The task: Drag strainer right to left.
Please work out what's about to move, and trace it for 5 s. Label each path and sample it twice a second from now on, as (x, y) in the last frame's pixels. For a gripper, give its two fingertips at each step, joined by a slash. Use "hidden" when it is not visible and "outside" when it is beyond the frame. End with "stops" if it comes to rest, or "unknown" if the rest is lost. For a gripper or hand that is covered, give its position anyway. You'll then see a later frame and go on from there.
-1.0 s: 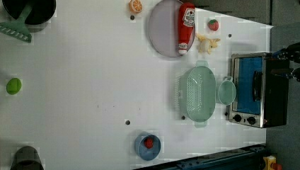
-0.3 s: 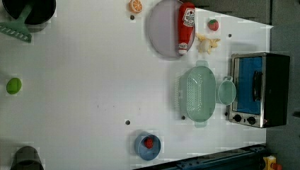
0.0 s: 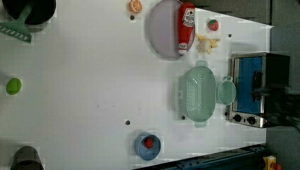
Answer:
green oval strainer: (196, 94) (196, 94) (196, 94) (196, 94) (189, 92) (180, 93) (163, 92) (148, 96) (134, 97) (124, 95) (120, 94)
black robot gripper: (252, 93)/(257, 116) (220, 92)/(226, 112) (205, 87)/(208, 108) (190, 83)/(190, 103) (180, 83)/(182, 105) (172, 83)/(174, 106) (153, 83)/(155, 107) (134, 86)/(137, 111) (118, 85)/(121, 111) (107, 81)/(109, 108) (114, 79)/(118, 105)

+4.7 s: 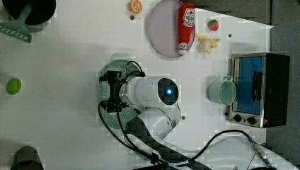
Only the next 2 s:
black robot gripper: (103, 78)/(104, 105) (122, 79)/(128, 105) (141, 80)/(151, 105) outside outside

